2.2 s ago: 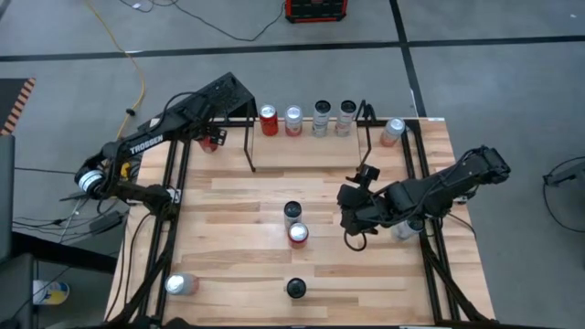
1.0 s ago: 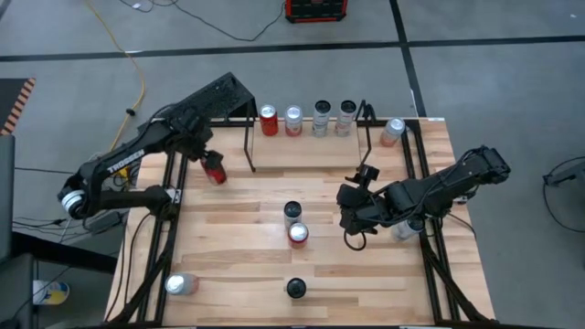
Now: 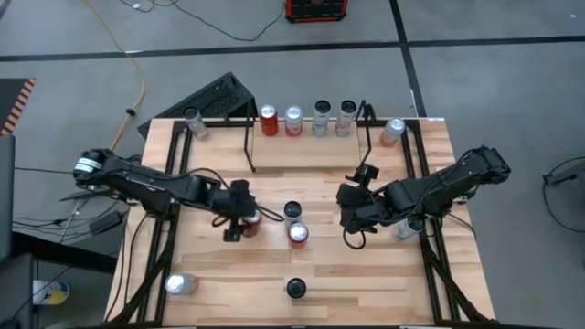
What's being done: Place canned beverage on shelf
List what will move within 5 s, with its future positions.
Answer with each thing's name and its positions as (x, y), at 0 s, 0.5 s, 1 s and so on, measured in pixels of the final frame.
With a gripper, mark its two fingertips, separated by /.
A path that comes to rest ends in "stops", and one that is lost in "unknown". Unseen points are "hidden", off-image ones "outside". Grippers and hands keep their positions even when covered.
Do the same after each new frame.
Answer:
red soda can: (250, 223) (224, 223) (198, 222) (194, 219) (203, 210) (253, 188) (255, 192) (258, 195) stops
robot's left gripper: (252, 208)/(250, 227) (255, 215)/(252, 234) (220, 205)/(227, 223) (198, 203)/(207, 218) (209, 207)/(215, 220) (258, 170)/(267, 183) (259, 180)/(267, 194) (261, 181)/(271, 198) (273, 168)/(283, 189) (254, 171)/(258, 192) (264, 181)/(265, 202)

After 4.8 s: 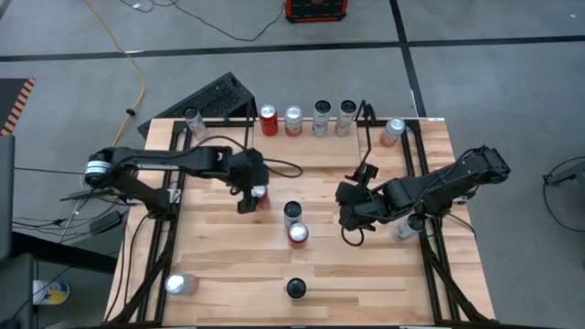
red soda can: (261, 196) (261, 196) (257, 201) (256, 207) (254, 211) (253, 210) (251, 209) (248, 209) hidden (242, 218) (242, 218)
robot's left gripper: (263, 178)/(263, 199) (262, 185)/(262, 205) (256, 189)/(253, 205) (256, 197)/(250, 217) (251, 179)/(257, 202) (244, 188)/(261, 202) (248, 196)/(264, 210) (249, 199)/(260, 212) (255, 206)/(247, 223) (258, 208)/(249, 229) (248, 194)/(258, 212)

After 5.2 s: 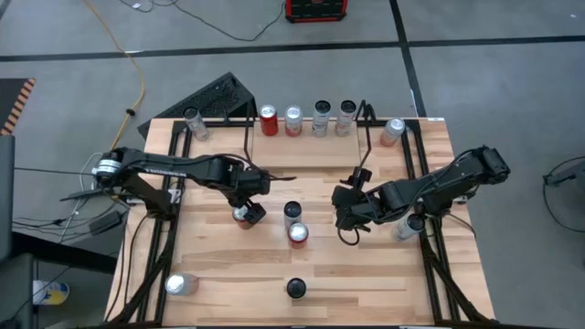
robot's left gripper: (243, 198)/(257, 213) (242, 205)/(254, 222) (242, 206)/(249, 221) (250, 204)/(244, 222) (253, 206)/(246, 226) (255, 202)/(253, 223) (248, 197)/(260, 214) (245, 204)/(257, 220) (236, 211)/(247, 227) (240, 207)/(250, 224) (245, 204)/(252, 220)

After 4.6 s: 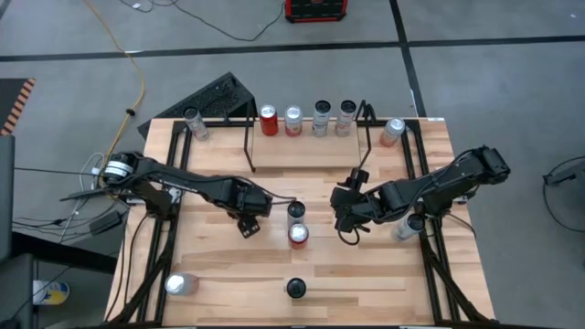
red soda can: hidden (253, 217) (252, 222) (253, 220) (252, 218) (251, 218) (251, 218) (251, 218) (251, 218) (258, 197) (268, 163)
robot's left gripper: (240, 205)/(250, 221) (251, 205)/(253, 222) (255, 207)/(252, 227) (251, 207)/(250, 226) (253, 204)/(260, 223) (249, 202)/(259, 219) (251, 207)/(260, 224) (249, 210)/(258, 227) (251, 212)/(260, 228) (250, 207)/(256, 223) (270, 155)/(275, 171)

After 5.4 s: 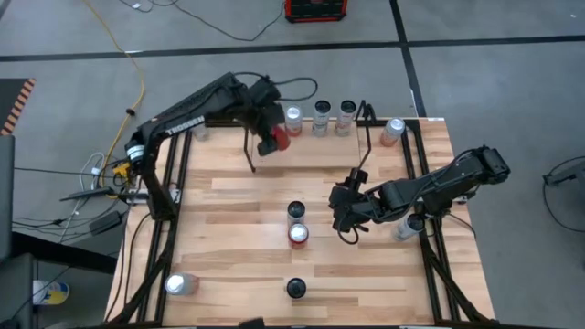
robot's left gripper: (273, 127)/(278, 142) (269, 128)/(271, 143) (267, 133)/(268, 147) (268, 131)/(270, 148) (264, 128)/(266, 148) (258, 115)/(264, 136) (261, 137)/(263, 152) (266, 145)/(266, 145) (265, 141)/(265, 141) (265, 137)/(265, 137) (265, 143)/(265, 143)

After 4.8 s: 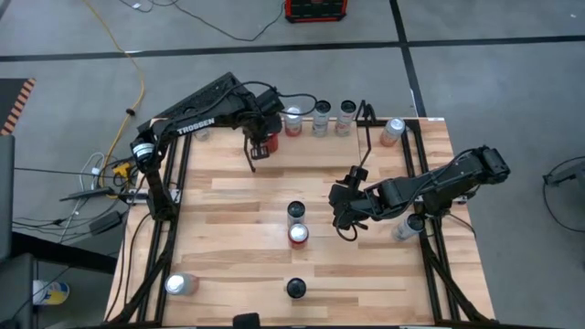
robot's left gripper: (265, 137)/(265, 137) (272, 172)/(272, 172) (262, 209)/(262, 209) (261, 200)/(261, 200) (262, 195)/(262, 195) (262, 202)/(262, 202) (260, 209)/(260, 209) (259, 207)/(259, 207) (257, 206)/(257, 206) (227, 213)/(227, 213) (215, 227)/(214, 227)
robot's right gripper: (330, 200)/(336, 182) (330, 202)/(336, 184) (331, 219)/(336, 202) (340, 203)/(348, 185) (375, 122)/(394, 117) (390, 108)/(408, 106) (388, 114)/(405, 111) (387, 123)/(403, 120) (384, 117)/(401, 113) (375, 136)/(392, 128) (346, 187)/(358, 175)

